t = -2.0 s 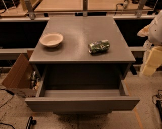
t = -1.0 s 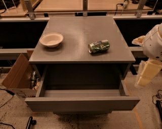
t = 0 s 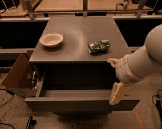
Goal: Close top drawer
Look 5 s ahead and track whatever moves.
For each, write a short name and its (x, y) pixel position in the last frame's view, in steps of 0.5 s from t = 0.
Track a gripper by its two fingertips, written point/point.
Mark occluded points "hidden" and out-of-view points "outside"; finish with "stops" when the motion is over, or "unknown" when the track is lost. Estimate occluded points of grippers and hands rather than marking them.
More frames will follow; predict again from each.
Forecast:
robot gripper with yellow fingers: (108, 61)/(112, 103) (96, 73)/(101, 112) (89, 81)/(94, 114) (92, 78)/(97, 112) (95, 75)/(100, 110) (98, 77)/(101, 106) (98, 90)/(98, 101) (95, 99)/(95, 102) (94, 99)/(94, 102) (89, 106)/(89, 109) (86, 113)/(86, 115)

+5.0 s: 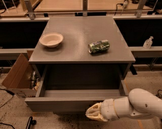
grey top drawer: (83, 87) (83, 86) (83, 83) (83, 78) (83, 73) (82, 74) (82, 75) (82, 75) (82, 74) stops
robot gripper with yellow fingers: (86, 113)/(86, 115) (85, 110)/(85, 112) (85, 102)/(85, 105) (85, 95)/(85, 98) (87, 86)/(87, 88) (87, 86)/(87, 88) (88, 88)/(88, 91) (88, 88)/(87, 90) (88, 85)/(88, 87) (87, 85)/(87, 87) (85, 89)/(85, 91)

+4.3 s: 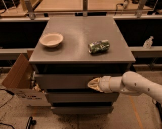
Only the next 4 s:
robot gripper with yellow fingers: (88, 84)/(88, 85) (86, 88)/(85, 89) (83, 92)/(83, 94) (81, 94)/(80, 96) (80, 89)/(80, 91) (80, 86)/(80, 88) (81, 84)/(80, 85) (82, 83)/(81, 85) (83, 86)/(82, 87)

